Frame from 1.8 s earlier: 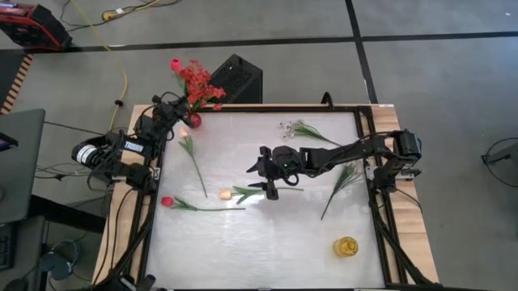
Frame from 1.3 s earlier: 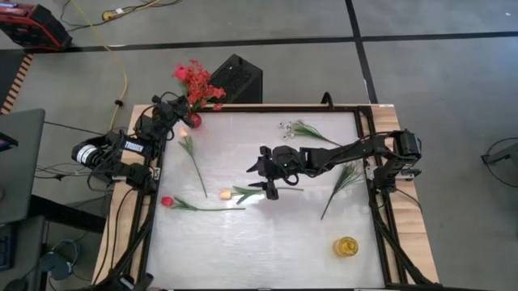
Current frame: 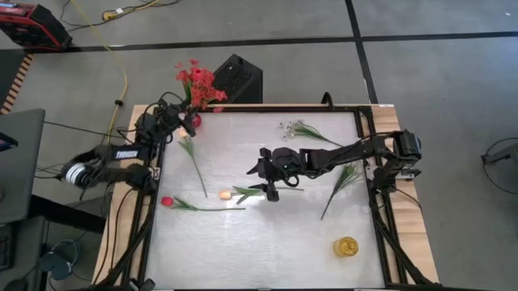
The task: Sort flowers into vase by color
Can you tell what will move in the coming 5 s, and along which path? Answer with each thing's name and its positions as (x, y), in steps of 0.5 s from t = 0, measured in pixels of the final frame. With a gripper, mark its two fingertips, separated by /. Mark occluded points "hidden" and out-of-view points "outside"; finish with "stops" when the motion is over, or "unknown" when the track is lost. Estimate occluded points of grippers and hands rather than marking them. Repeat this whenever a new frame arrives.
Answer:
red tulip: (195, 206) (195, 206) (195, 206) (195, 206) (202, 210) (208, 214) (217, 211) (231, 185) (223, 172) (217, 169) (217, 170)
robot's left gripper: (192, 102)/(198, 107) (194, 117)/(199, 124) (206, 151)/(208, 161) (210, 162)/(211, 171) (210, 162)/(211, 171) (209, 163)/(210, 172) (207, 160)/(209, 169) (211, 166)/(211, 176) (218, 166)/(216, 176) (232, 172)/(230, 183) (234, 171)/(232, 182)
robot's right gripper: (249, 188)/(247, 174) (248, 187)/(246, 173) (240, 202)/(237, 188) (209, 218)/(207, 204) (203, 218)/(204, 205) (209, 212)/(209, 211) (229, 221)/(229, 221) (252, 196)/(252, 196) (238, 179)/(238, 179) stops

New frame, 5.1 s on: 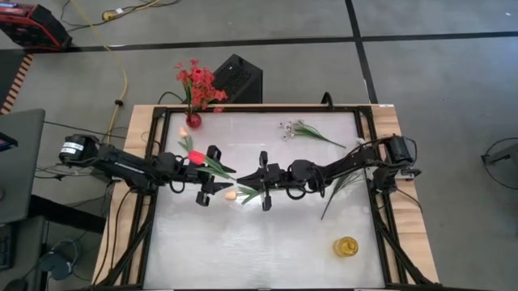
red tulip: (217, 171) (206, 157) (194, 144) (183, 131) (179, 115) (174, 100) (175, 92) (178, 90) (181, 89) stops
robot's left gripper: (236, 173)/(234, 184) (236, 177)/(236, 180) (236, 167)/(236, 167) (197, 130)/(197, 130) (175, 110)/(175, 110) (175, 98)/(175, 98) (178, 93)/(178, 93) (181, 92)/(181, 92) (184, 94)/(184, 94) stops
robot's right gripper: (238, 180)/(238, 179) (238, 180)/(238, 179) (237, 184)/(238, 175) (237, 182)/(238, 171) (237, 182)/(238, 171) (237, 182)/(238, 171) (238, 180)/(238, 169) stops

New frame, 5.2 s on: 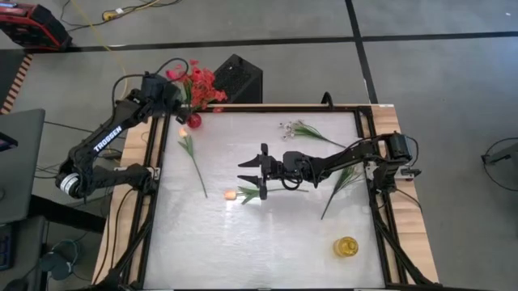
white flower bunch: (345, 176) (345, 176) (345, 176) (345, 176) (345, 176) (345, 176) (345, 176) (339, 177) (329, 178) (320, 163) (340, 186)
robot's left gripper: (180, 101)/(181, 102) (175, 102)/(184, 109) (190, 126)/(195, 134) (207, 154)/(208, 163) (216, 169)/(215, 181) (217, 172)/(215, 184) (216, 176)/(214, 188) stops
robot's right gripper: (238, 176)/(239, 165) (238, 176)/(239, 165) (238, 177)/(239, 167) (239, 184)/(239, 174) (274, 201)/(275, 191) (308, 190)/(317, 186) (328, 189)/(338, 187) (330, 188)/(340, 188) (331, 191)/(335, 190) (326, 181)/(326, 181) (329, 214)/(329, 214)

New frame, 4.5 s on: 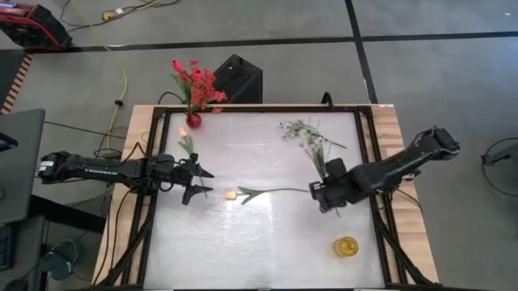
white flower bunch: (320, 163) (340, 186) (358, 205) (364, 207) (371, 209) (383, 220) (389, 224) (385, 217) (381, 205) (381, 202) (377, 206)
robot's left gripper: (214, 178)/(213, 189) (214, 178)/(213, 189) (213, 177)/(213, 188) (214, 183)/(212, 194) (214, 189)/(211, 200) (214, 190)/(211, 202) (214, 188)/(211, 200) (215, 187)/(211, 199) (215, 184)/(213, 195) stops
robot's right gripper: (326, 181)/(326, 181) (329, 214)/(329, 214) (352, 232)/(352, 232) (354, 237)/(354, 236) (360, 223)/(360, 222) (367, 232)/(367, 232) (367, 240)/(367, 240) (365, 237)/(365, 237) (362, 228)/(361, 228) (362, 226)/(362, 226) (356, 231)/(356, 231)

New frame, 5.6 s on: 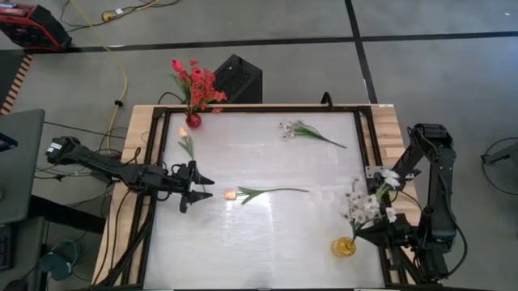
white flower bunch: (368, 207) (367, 210) (355, 228) (345, 235) (343, 232) stops
robot's right gripper: (354, 235)/(354, 235) (354, 238)/(353, 235) (356, 244)/(354, 235) (359, 235)/(358, 227) (354, 192)/(354, 187) (348, 147)/(352, 144) (324, 137)/(329, 134) (315, 136)/(321, 131) (318, 140)/(324, 132) (316, 143)/(320, 136) (315, 148)/(316, 148)

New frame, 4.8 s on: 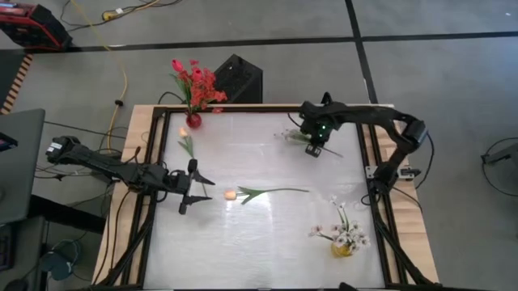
white flower bunch: (303, 140) (309, 136) (328, 147) (346, 159) (367, 173) (393, 206) (394, 233) (387, 237) (381, 236) (374, 236) (369, 238)
robot's right gripper: (316, 145)/(317, 145) (318, 148)/(319, 147) (342, 157)/(342, 156) (344, 174)/(344, 173) (359, 189)/(359, 188) (381, 216)/(381, 215) (377, 238)/(377, 237) (364, 233)/(364, 232) (365, 236)/(365, 235) (361, 239)/(361, 238) (359, 244)/(358, 239)

